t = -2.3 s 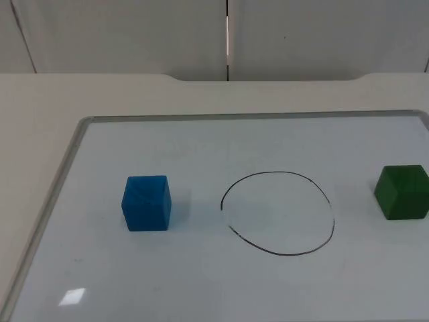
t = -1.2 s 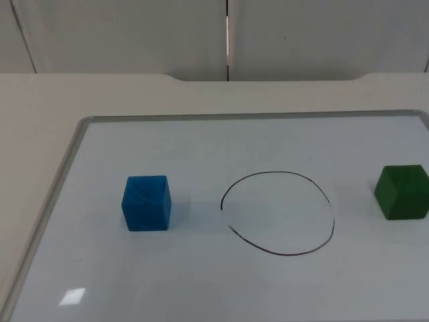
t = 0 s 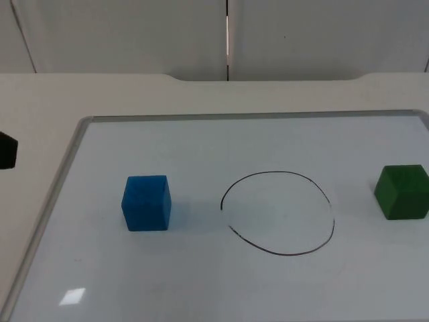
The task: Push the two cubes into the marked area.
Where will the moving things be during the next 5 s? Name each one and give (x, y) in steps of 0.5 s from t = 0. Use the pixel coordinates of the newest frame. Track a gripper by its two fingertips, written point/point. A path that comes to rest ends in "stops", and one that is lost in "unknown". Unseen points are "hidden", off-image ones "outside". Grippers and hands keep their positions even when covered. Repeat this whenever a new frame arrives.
blue cube: (147, 203) (147, 203) (147, 203) (147, 203) (147, 203) (147, 203) (147, 203) (148, 203) (156, 203) (165, 202) (179, 203)
left gripper: (15, 148)/(13, 161) (16, 116)/(16, 130) (12, 82)/(35, 128) (63, 123)/(67, 161) (98, 145)/(87, 178) (116, 161)/(98, 196) (133, 176)/(112, 210) (147, 179)/(125, 210) (155, 179)/(134, 211) (163, 180)/(143, 212) (177, 182)/(157, 212)

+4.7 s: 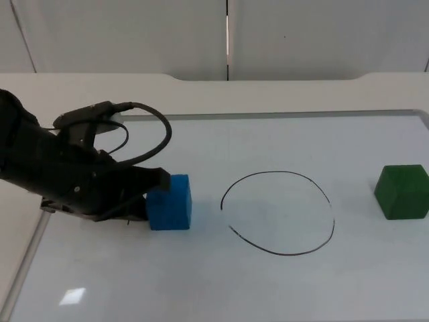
blue cube: (169, 202) (188, 203) (195, 204) (203, 204) (210, 203) (220, 204) (231, 206) (243, 208) (254, 210) (259, 211) (266, 209)
left gripper: (167, 180)/(147, 212) (185, 183)/(166, 211) (192, 183)/(172, 211) (198, 184)/(178, 210) (210, 182)/(190, 208) (220, 181)/(199, 207) (230, 183)/(209, 209) (242, 186)/(219, 212) (253, 190)/(229, 216) (258, 194)/(236, 222) (266, 186)/(245, 214)

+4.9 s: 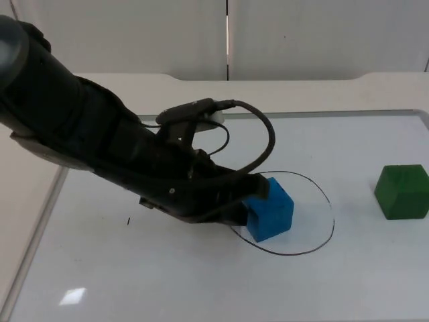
left gripper: (266, 188)/(245, 217) (264, 180)/(243, 205) (240, 58)/(225, 79) (185, 2)/(176, 19) outside outside outside outside outside outside outside

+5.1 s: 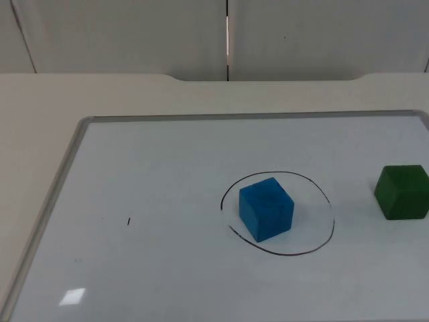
green cube: (405, 192) (405, 192) (405, 192) (405, 192) (405, 192) (405, 192) (405, 192) (405, 192) (405, 192) (392, 194) (382, 195)
right gripper: outside outside outside outside outside (424, 144)/(428, 188) (421, 145)/(428, 190) (405, 146)/(428, 190) (400, 146)/(428, 191) (385, 148)/(418, 193) (375, 150)/(408, 195)

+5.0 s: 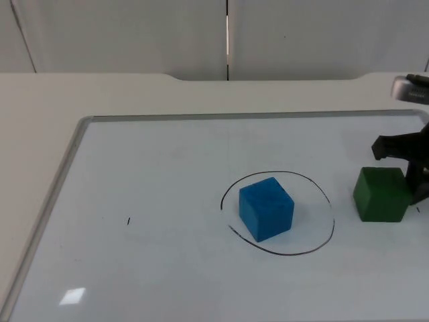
green cube: (382, 195) (365, 196) (353, 196) (340, 196) (327, 197) (322, 197) (313, 197) stops
right gripper: (375, 150)/(408, 195) (359, 149)/(391, 193) (346, 148)/(378, 191) (334, 146)/(365, 190) (321, 147)/(352, 188) (316, 146)/(346, 185) (305, 147)/(335, 184) (309, 145)/(337, 177) (320, 142)/(346, 168) outside outside

